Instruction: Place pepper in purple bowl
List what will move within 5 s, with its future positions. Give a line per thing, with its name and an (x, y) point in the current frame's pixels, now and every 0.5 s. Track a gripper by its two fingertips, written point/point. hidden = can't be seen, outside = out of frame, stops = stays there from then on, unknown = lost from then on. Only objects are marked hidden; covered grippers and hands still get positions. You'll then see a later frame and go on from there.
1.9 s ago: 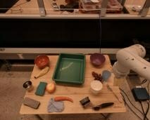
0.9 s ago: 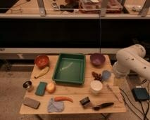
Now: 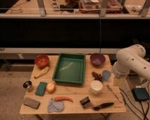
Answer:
robot's right gripper: (115, 85)/(111, 71) (115, 85)/(111, 71) (115, 85)/(111, 71) (115, 85)/(111, 71) (115, 85)/(111, 71) (115, 85)/(111, 71) (115, 85)/(111, 71) (115, 85)/(111, 71) (106, 82)/(101, 68) (89, 84)/(82, 69) (71, 89)/(63, 75)

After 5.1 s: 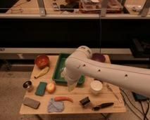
orange-red pepper: (64, 99) (64, 99) (64, 99) (64, 99) (64, 99) (64, 99) (63, 99) (64, 99) (66, 95) (68, 84) (72, 75)
robot's right gripper: (70, 89)/(62, 75) (70, 90)/(61, 76) (67, 99)/(58, 87) (65, 107)/(56, 95) (62, 105)/(53, 94) (61, 103)/(53, 92) (60, 103)/(52, 93) (58, 101)/(56, 99) (58, 97)/(58, 97) (60, 87)/(59, 86) (64, 77)/(64, 76)

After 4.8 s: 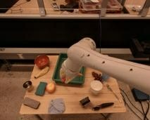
orange-red pepper: (71, 76) (74, 73) (83, 67) (98, 56) (107, 50) (108, 49) (103, 49) (99, 49) (98, 50) (97, 52) (98, 53)
robot's right gripper: (64, 78)/(63, 77) (64, 77)/(64, 76) (75, 67)/(74, 66) (93, 55)/(92, 54) (102, 50)/(102, 49) (102, 49)/(102, 48) (98, 49)/(98, 48) (93, 48)/(93, 48) (93, 50)/(93, 50) (93, 52)/(92, 51) (93, 53)/(93, 52)

